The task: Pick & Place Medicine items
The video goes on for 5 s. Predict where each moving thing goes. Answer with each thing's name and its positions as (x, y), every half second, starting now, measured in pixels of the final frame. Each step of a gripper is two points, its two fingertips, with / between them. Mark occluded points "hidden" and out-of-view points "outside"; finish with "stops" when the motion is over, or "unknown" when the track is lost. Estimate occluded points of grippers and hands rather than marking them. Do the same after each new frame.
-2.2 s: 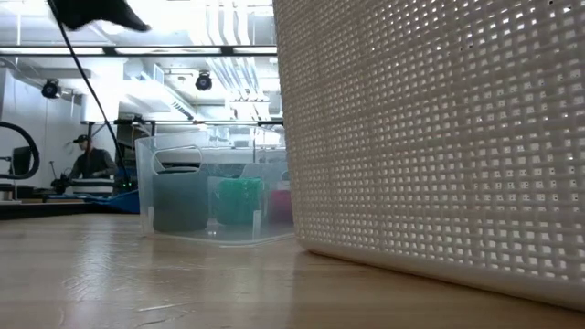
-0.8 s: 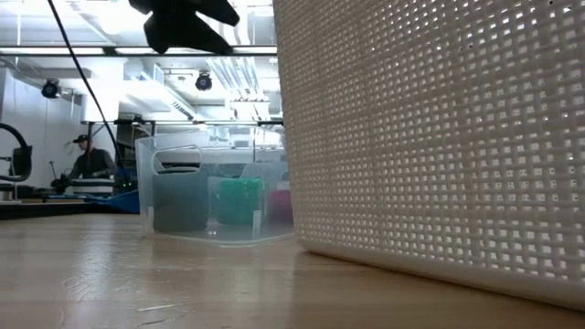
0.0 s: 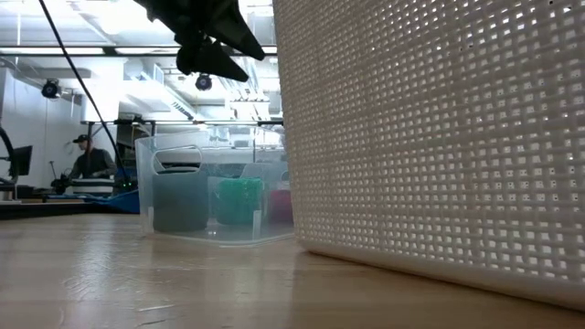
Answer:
robot's left gripper: (248, 79)/(263, 58) (241, 85)/(257, 68) (222, 101)/(241, 88) (203, 126)/(221, 121) (195, 132)/(212, 134) (202, 141)/(217, 142) (211, 151)/(223, 162) (208, 170)/(216, 184) (211, 173)/(219, 186) (214, 191)/(220, 205) (208, 198)/(215, 210)

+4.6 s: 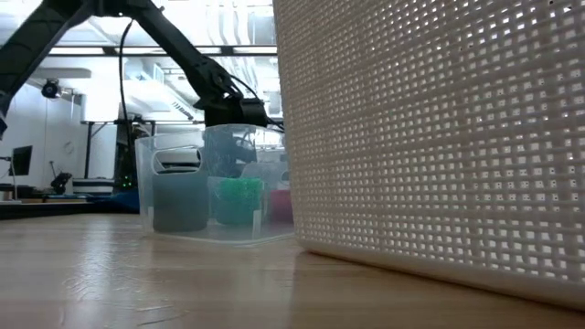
dark blue cloth: (187, 198) (187, 198) (188, 198) (191, 194) (201, 176) (223, 127) (245, 61) (277, 15) hidden hidden hidden
robot's left gripper: (214, 192)/(221, 205) (208, 198)/(215, 210) (207, 201)/(211, 207) (208, 197)/(212, 201) (221, 166)/(226, 168) (238, 109)/(243, 108) (252, 15)/(256, 10) outside outside outside outside

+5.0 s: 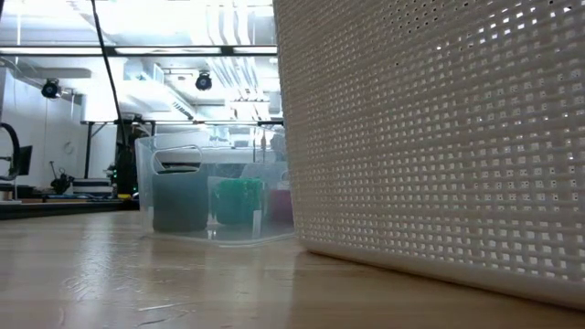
dark blue cloth: hidden hidden (431, 69) (440, 95) (444, 111) (455, 150) (466, 182) stops
robot's left gripper: outside outside outside outside outside outside outside outside outside outside (183, 2)/outside

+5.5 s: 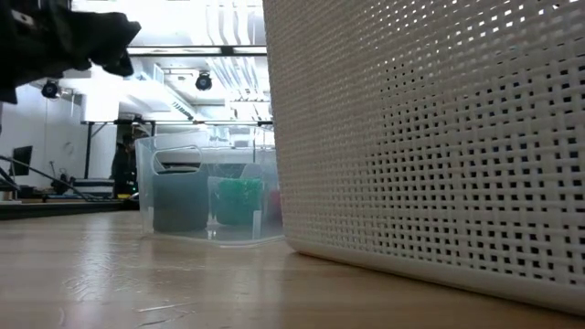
robot's left gripper: (139, 22)/(127, 15) (154, 75)/(148, 69) (156, 89)/(151, 84) stops
robot's right gripper: (441, 124)/(440, 125) (441, 124)/(440, 125) (441, 124)/(440, 125) (441, 124)/(440, 125) (441, 124)/(440, 125) (441, 124)/(440, 125) (441, 124)/(440, 125) (441, 110)/(439, 118) (444, 66)/(445, 78) (401, 61)/(409, 74) (360, 81)/(376, 92)

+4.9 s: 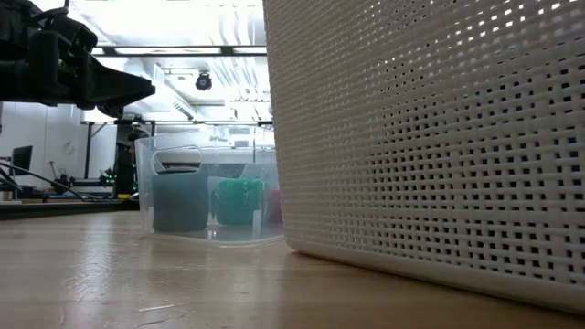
robot's right gripper: (370, 80)/(385, 91) (335, 101)/(353, 109) (335, 119)/(352, 125) (336, 99)/(350, 113) (390, 90)/(401, 100) (345, 82)/(356, 106) (381, 42)/(392, 61) (375, 42)/(385, 61) (427, 88)/(432, 93) (432, 125)/(440, 130) (433, 153)/(442, 159)

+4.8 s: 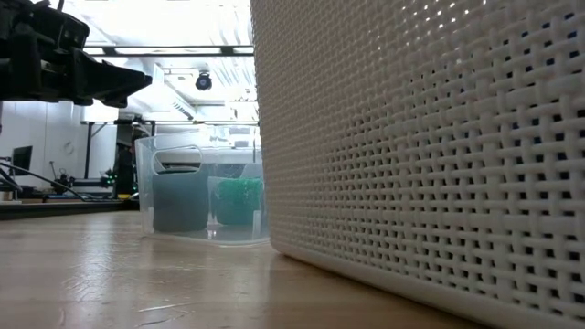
robot's right gripper: (437, 138)/(445, 144) (424, 157)/(435, 160) (415, 164)/(426, 164) (393, 165)/(406, 161) (389, 199)/(401, 190) (387, 224)/(398, 211) (389, 216)/(401, 204) (394, 218)/(401, 211) (398, 215)/(398, 214) (392, 191)/(393, 191) (404, 149)/(404, 149)

